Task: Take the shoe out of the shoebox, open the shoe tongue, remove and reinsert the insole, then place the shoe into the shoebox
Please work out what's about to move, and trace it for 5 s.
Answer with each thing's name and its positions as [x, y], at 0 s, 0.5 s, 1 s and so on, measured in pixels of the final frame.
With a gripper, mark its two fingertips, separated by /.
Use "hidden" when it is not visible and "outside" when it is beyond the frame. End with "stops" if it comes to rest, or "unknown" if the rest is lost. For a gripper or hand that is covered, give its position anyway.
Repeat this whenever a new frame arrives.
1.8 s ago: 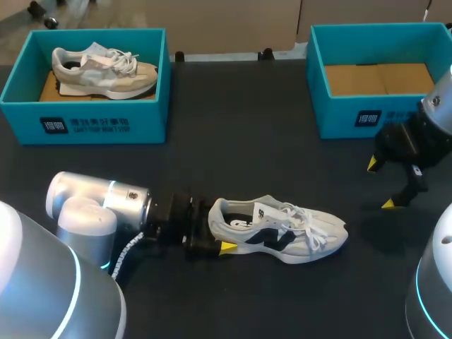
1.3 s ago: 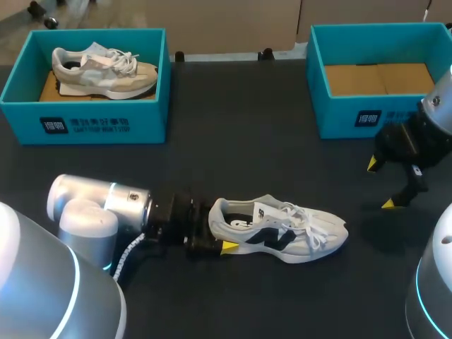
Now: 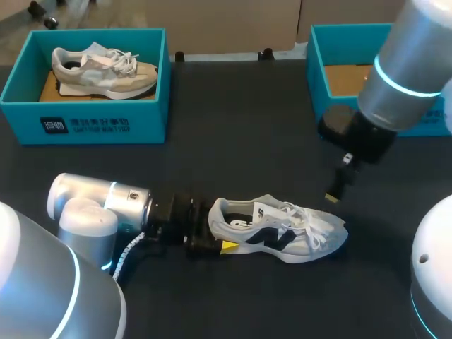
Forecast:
robot's right gripper: [332, 199]/[348, 171] [315, 196]/[348, 176] [274, 205]/[317, 199] [258, 206]/[301, 204] [244, 213]/[287, 209] [230, 218]/[271, 214] [227, 222]/[267, 214] [244, 222]/[280, 207] [252, 221]/[285, 204] [260, 222]/[294, 206] [280, 217]/[298, 209]

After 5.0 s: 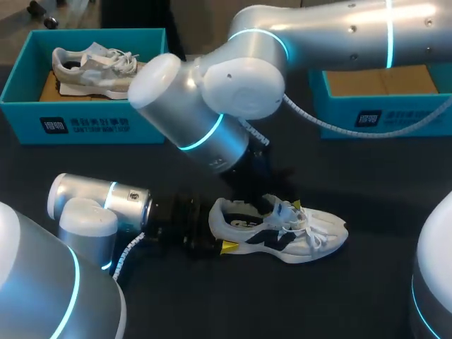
robot's right gripper: [280, 217]/[298, 209] [291, 215]/[298, 213] [315, 216]/[316, 216] [324, 214]/[325, 214] [332, 226]/[335, 226] [331, 225]/[348, 224] [335, 209]/[353, 205] [307, 193]/[307, 193] [275, 195]/[275, 195] [264, 207]/[264, 207] [262, 208]/[262, 208]

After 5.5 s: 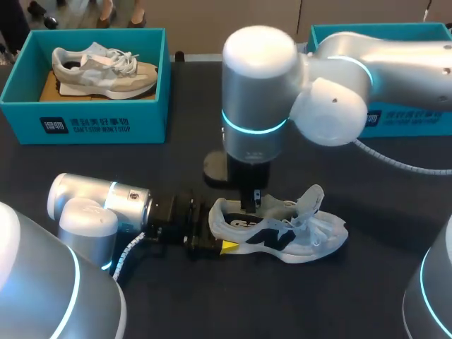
black insole with white logo: [275, 232] [275, 232] [275, 232] [275, 232] [275, 232] [276, 232] [276, 233] [276, 233] [277, 227] [275, 221] [268, 220]
robot's right gripper: [247, 211]/[247, 211] [255, 219]/[255, 219] [270, 219]/[270, 219] [273, 225]/[273, 219] [272, 233]/[272, 219] [271, 237]/[272, 225] [272, 235]/[273, 234] [270, 235]/[270, 234] [280, 224]/[280, 224] [279, 215]/[279, 215] [265, 214]/[265, 214]

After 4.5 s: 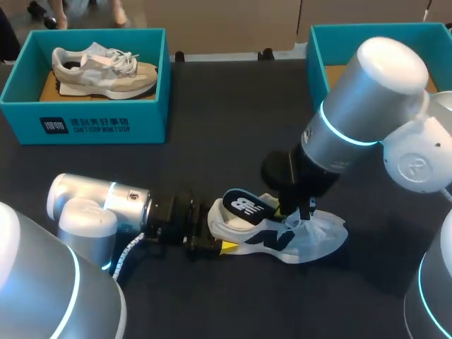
black insole with white logo: [275, 221] [268, 220] [261, 219] [259, 218] stops
robot's right gripper: [279, 215]/[279, 215] [265, 214]/[265, 214] [260, 216]/[256, 201] [263, 207]/[260, 191] [255, 210]/[253, 196] [249, 201]/[249, 200] [249, 210]/[249, 189] [249, 212]/[248, 197] [244, 215]/[243, 203] [242, 218]/[242, 206] [237, 214]/[237, 213]

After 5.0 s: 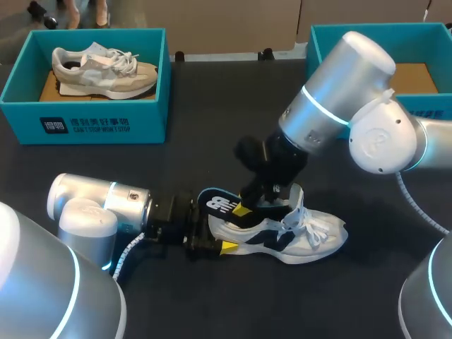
black insole with white logo: [257, 218] [249, 208] [241, 178] [238, 153] [254, 147] [276, 122] [282, 95] [287, 114] [297, 102] [311, 89] [320, 95]
robot's right gripper: [237, 214]/[237, 213] [229, 206]/[229, 205] [223, 194]/[223, 193] [220, 145]/[220, 144] [231, 142]/[230, 141] [259, 98]/[259, 98] [264, 83]/[264, 83] [270, 98]/[269, 97] [280, 84]/[280, 84] [296, 68]/[296, 67] [315, 74]/[315, 74]

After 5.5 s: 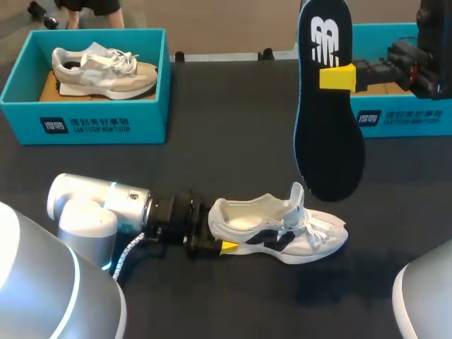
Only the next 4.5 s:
robot's left gripper: [240, 217]/[238, 245] [236, 214]/[234, 243] [230, 214]/[225, 244] [223, 213]/[216, 243] [217, 209]/[210, 240] [212, 204]/[206, 236] [212, 197]/[207, 231] [214, 192]/[206, 226] [218, 195]/[210, 229] [229, 188]/[220, 221]

